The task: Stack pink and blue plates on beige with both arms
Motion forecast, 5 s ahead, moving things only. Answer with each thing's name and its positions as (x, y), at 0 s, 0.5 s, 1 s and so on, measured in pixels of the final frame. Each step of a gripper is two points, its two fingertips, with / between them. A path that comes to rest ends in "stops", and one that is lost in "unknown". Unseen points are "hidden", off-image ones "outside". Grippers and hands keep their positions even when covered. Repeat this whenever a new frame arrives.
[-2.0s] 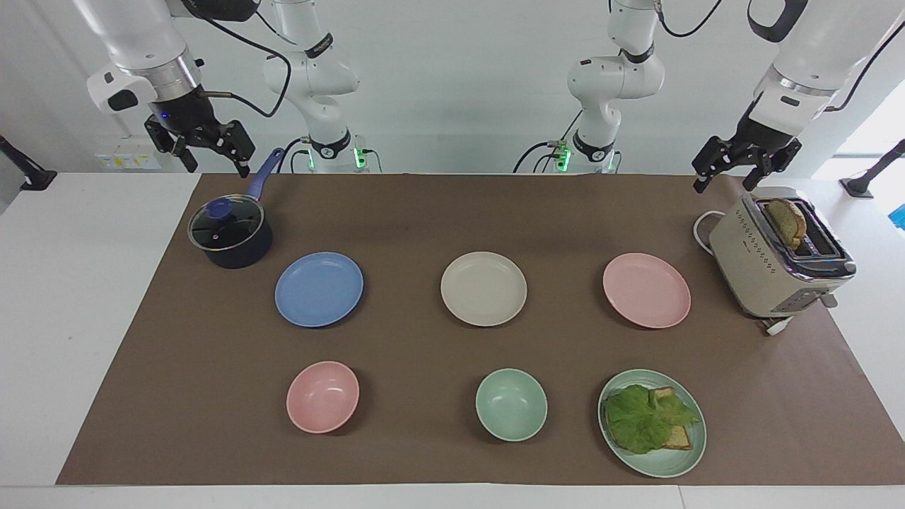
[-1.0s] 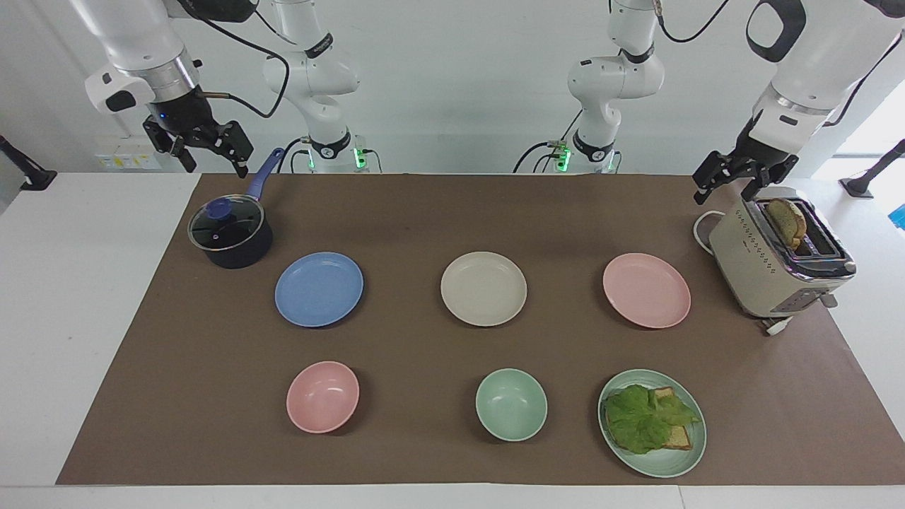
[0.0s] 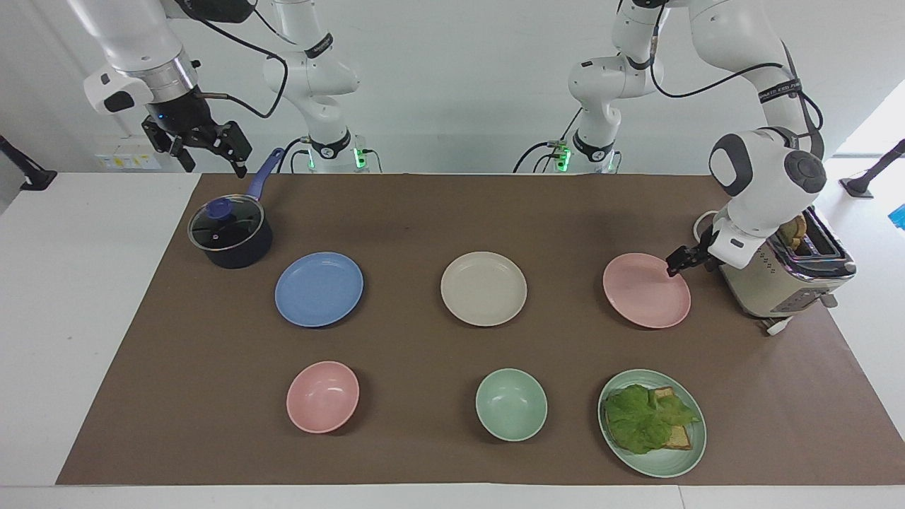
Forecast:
pink plate: (646, 290) (646, 290) (646, 290) (639, 284) (612, 268) (552, 265) (504, 275) (488, 280) (485, 284) stops
robot's left gripper: (673, 273)/(708, 268) (664, 281)/(697, 276) (669, 282)/(681, 280) (678, 274)/(680, 273) (656, 259)/(658, 259) (595, 257)/(597, 257) (541, 263)/(543, 263) (527, 267)/(529, 267) (522, 270)/(524, 270) (515, 271)/(536, 268) (563, 277)/(597, 272)
robot's right gripper: (193, 168)/(241, 174) (193, 168)/(241, 174) (193, 168)/(241, 174) (193, 168)/(241, 174) (191, 168)/(239, 173) (192, 171)/(240, 177) (192, 173)/(240, 179) (193, 173)/(240, 179) (200, 192)/(246, 198) (214, 230)/(258, 235) (234, 272)/(274, 276)

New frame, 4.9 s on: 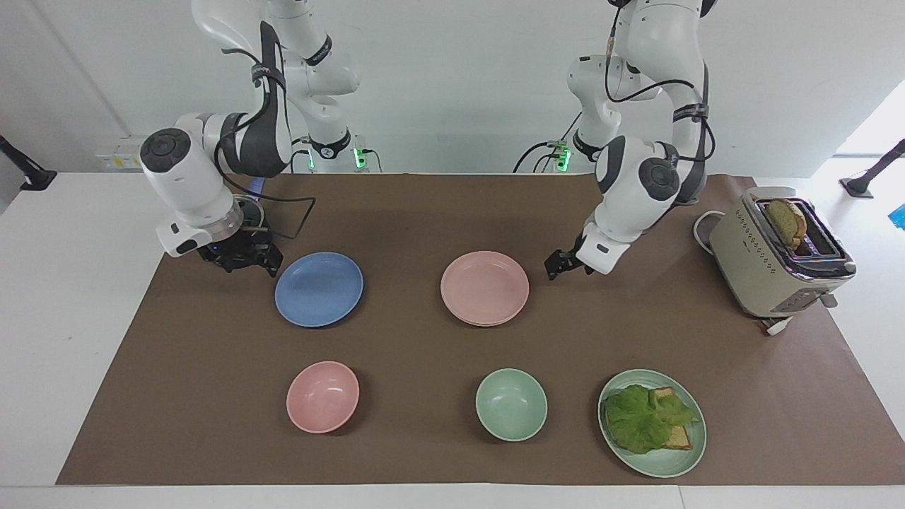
blue plate: (318, 288) (318, 288) (318, 288) (318, 288) (313, 281) (347, 264) (410, 262) (459, 270) (488, 276) stops
robot's left gripper: (550, 278)/(584, 272) (641, 265)/(679, 263) (689, 236)/(733, 233) (703, 212)/(750, 209) (702, 213)/(749, 210) (710, 213)/(756, 209) (704, 212)/(751, 209) (709, 213)/(755, 209) stops
robot's right gripper: (231, 268)/(272, 273) (248, 284)/(287, 286) (257, 290)/(293, 290) (273, 293)/(287, 293) (270, 283)/(272, 283) (290, 260)/(292, 259) (363, 256)/(365, 256) (426, 265)/(428, 265) (446, 271)/(448, 271) stops

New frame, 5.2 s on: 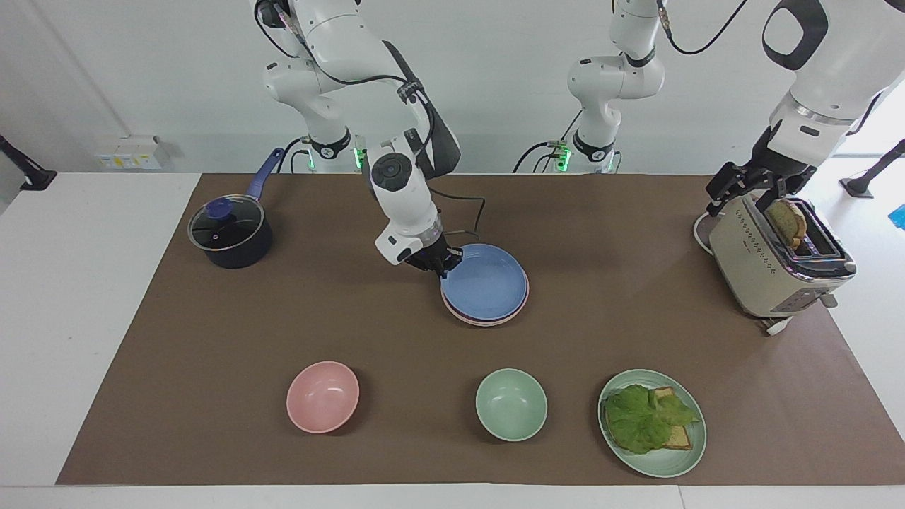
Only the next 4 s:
robot's right gripper: (442, 276)/(443, 276) (433, 275)/(452, 275) (383, 272)/(422, 273) (318, 256)/(360, 259) (264, 217)/(307, 223) (211, 193)/(258, 198) (197, 170)/(246, 176) stops

